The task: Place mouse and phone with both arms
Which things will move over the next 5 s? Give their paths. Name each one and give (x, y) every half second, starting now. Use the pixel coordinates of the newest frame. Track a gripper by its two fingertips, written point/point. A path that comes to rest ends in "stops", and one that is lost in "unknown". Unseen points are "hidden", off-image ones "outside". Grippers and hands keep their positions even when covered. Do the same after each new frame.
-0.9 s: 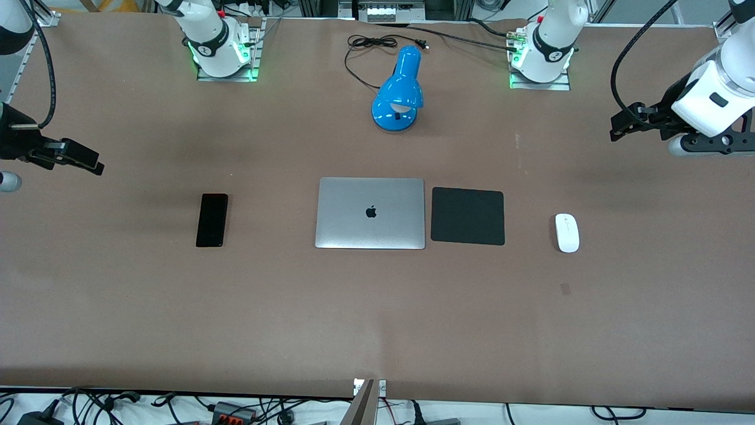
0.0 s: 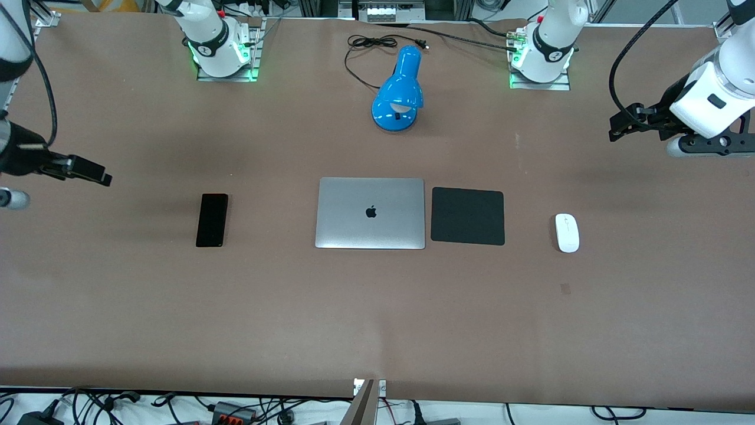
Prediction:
black smartphone: (212, 220) (212, 220) (212, 220) (212, 220) (212, 220) (212, 220) (212, 220) (215, 221) (249, 220) (267, 219) (278, 219)
robot's left gripper: (612, 137)/(657, 137) (611, 138)/(656, 138) (609, 140)/(654, 140) (609, 140)/(654, 140) (609, 140)/(654, 140) (609, 140)/(654, 140) (594, 138)/(636, 137) (581, 186)/(618, 185) (565, 219)/(596, 220) (563, 235)/(593, 238) (553, 234)/(583, 238)
robot's right gripper: (67, 175)/(107, 180) (144, 206)/(176, 212) (193, 211)/(224, 214) (191, 211)/(221, 214) (196, 210)/(226, 213) (197, 211)/(226, 214) (199, 211)/(227, 215) (203, 212)/(228, 214) (237, 212)/(261, 213) (262, 208)/(286, 211) (267, 211)/(291, 213)

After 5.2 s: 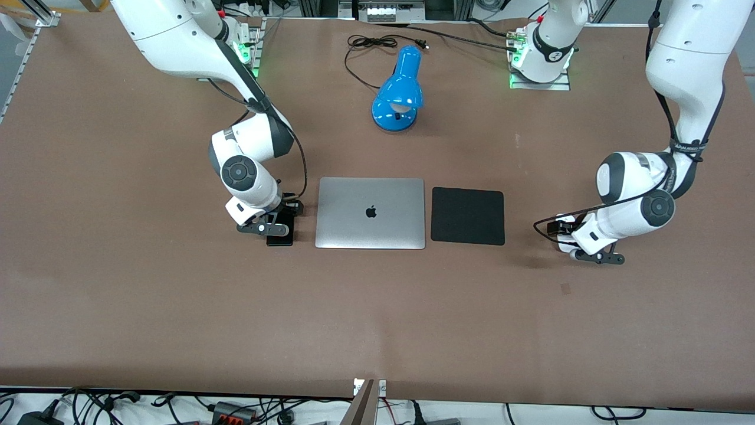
white computer mouse: (567, 233) (568, 226) (562, 220) (526, 218) (491, 215) (474, 214) stops
robot's left gripper: (550, 233)/(579, 236) (553, 233)/(572, 235) (556, 217)/(576, 221) (501, 212)/(521, 213) (466, 215)/(486, 216) (461, 214)/(480, 215) (469, 214)/(500, 215) (517, 199)/(559, 198) (556, 149)/(606, 146) (561, 150)/(607, 150) (597, 159)/(643, 157)
robot's right gripper: (269, 211)/(294, 213) (264, 214)/(294, 217) (198, 196)/(235, 202) (97, 150)/(135, 153) (103, 145)/(141, 147) (99, 143)/(138, 145) (85, 146)/(125, 150) (54, 148)/(98, 152) (48, 148)/(93, 152) (50, 149)/(95, 153) (55, 153)/(100, 157)

